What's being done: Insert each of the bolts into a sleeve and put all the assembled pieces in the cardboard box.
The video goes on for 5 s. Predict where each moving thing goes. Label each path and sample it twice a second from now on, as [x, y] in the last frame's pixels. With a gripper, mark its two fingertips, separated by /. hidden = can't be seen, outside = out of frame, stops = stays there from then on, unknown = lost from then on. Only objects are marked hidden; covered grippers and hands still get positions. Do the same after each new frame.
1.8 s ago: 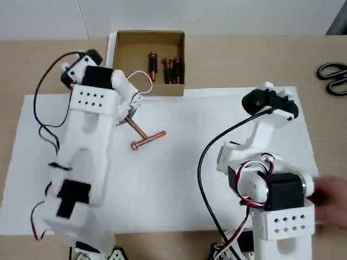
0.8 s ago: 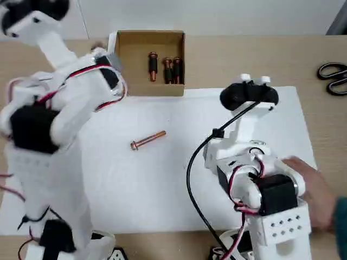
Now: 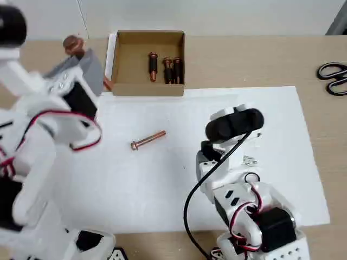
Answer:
copper bolt: [91, 66] [94, 102] [107, 125] [122, 132] [130, 135] [136, 142] [142, 149] [149, 155] [151, 159] [152, 162] hidden
black sleeve: [208, 149] [183, 159] hidden hidden hidden hidden hidden hidden hidden hidden hidden
left gripper: [78, 56]/[91, 49] [82, 96]/[95, 90] [96, 119]/[108, 112] [111, 126]/[122, 120] [120, 130]/[131, 124] [127, 136]/[138, 131] [134, 143]/[145, 139] [141, 150]/[152, 147] [141, 152]/[154, 151] [141, 152]/[154, 154] [138, 146]/[157, 149]
right gripper: [200, 154]/[216, 151] [175, 161]/[190, 157] [161, 167]/[175, 162] [152, 170]/[166, 164] [149, 171]/[162, 165] [149, 172]/[163, 166] stops

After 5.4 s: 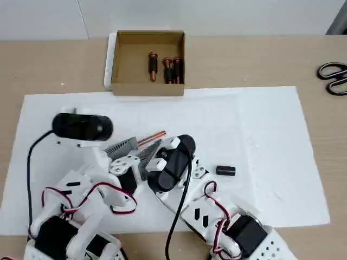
copper bolt: hidden [165, 155] [181, 123] [189, 89] [172, 65] [159, 62] [148, 69] [143, 72] hidden hidden [144, 73]
black sleeve: hidden hidden hidden [189, 89] [172, 64] [159, 60] [148, 68] [143, 71] hidden hidden [144, 72]
left gripper: [135, 139]/[161, 140] [112, 119]/[117, 119] [105, 99]/[109, 98] [101, 81]/[105, 80] [103, 80]/[107, 79] [103, 80]/[107, 79] [103, 81]/[107, 80] [103, 81]/[107, 80] [104, 83]/[108, 82] [105, 88]/[110, 87] [107, 94]/[111, 92]
right gripper: [151, 174]/[165, 168] [160, 164]/[174, 158] [174, 129]/[188, 125] [182, 93]/[195, 90] [165, 67]/[178, 65] [153, 65]/[165, 62] [143, 73]/[154, 70] [137, 73]/[150, 70] [140, 75]/[157, 71] [151, 85]/[168, 78] [164, 104]/[181, 94]

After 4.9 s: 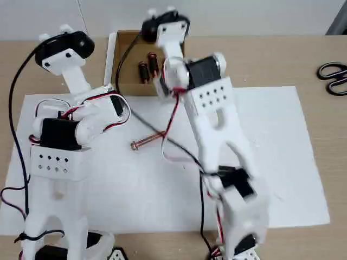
left gripper: [107, 92]/[111, 90] [107, 99]/[112, 98] [107, 102]/[112, 101] [103, 107]/[108, 106] [102, 117]/[108, 117] [102, 120]/[108, 120] [103, 122]/[108, 122] [104, 125]/[110, 126] [106, 129]/[111, 129] [107, 128]/[112, 129] [105, 112]/[110, 112]
right gripper: [159, 93]/[177, 84] [181, 148]/[198, 135] [201, 180]/[218, 165] [215, 191]/[229, 174] [217, 188]/[230, 171] [219, 179]/[230, 164] [220, 177]/[230, 163] [220, 177]/[229, 164] [221, 177]/[228, 165] [221, 174]/[227, 163] [217, 158]/[227, 151]

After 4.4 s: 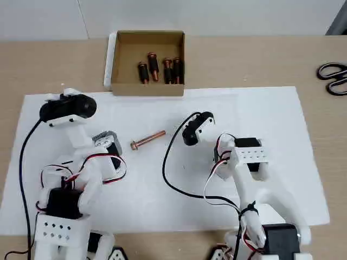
black sleeve: hidden hidden [222, 135] [225, 141] [229, 151] [233, 159] stops
left gripper: [107, 132]/[113, 132] [105, 115]/[111, 115] [103, 99]/[109, 98] [110, 103]/[117, 102] [124, 121]/[131, 118] [135, 135]/[144, 131] [138, 135]/[149, 129] [140, 136]/[154, 127] [140, 137]/[154, 128] [140, 140]/[153, 131] [143, 145]/[152, 139]
right gripper: [222, 177]/[227, 165] [218, 161]/[227, 154] [214, 146]/[228, 142] [215, 147]/[231, 144] [220, 157]/[236, 156] [224, 166]/[240, 165] stops

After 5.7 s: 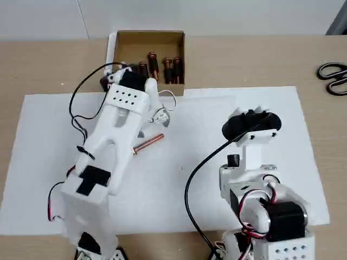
copper bolt: [147, 144] [147, 144] [146, 144] [146, 144] [146, 143] [145, 143] [144, 136] [144, 126] [133, 119] [121, 123] [123, 134]
left gripper: [143, 137]/[166, 127] [136, 139]/[157, 140] [129, 141]/[149, 154] [130, 143]/[146, 156] [133, 144]/[145, 155] [136, 144]/[143, 154] [136, 141]/[143, 146] [137, 133]/[145, 136] [132, 128]/[140, 125] [126, 132]/[132, 125] [125, 137]/[140, 118]

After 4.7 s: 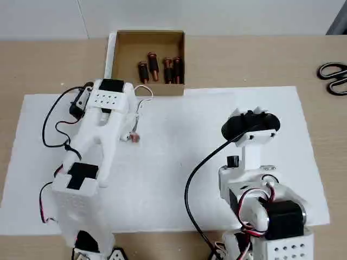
left gripper: [126, 139]/[133, 132] [125, 136]/[144, 109] [112, 107]/[147, 100] [110, 109]/[136, 110] [108, 110]/[124, 119] [105, 112]/[113, 128] [108, 119]/[113, 136] [115, 126]/[118, 146] [125, 132]/[125, 156] [128, 130]/[129, 151] [131, 131]/[131, 147]

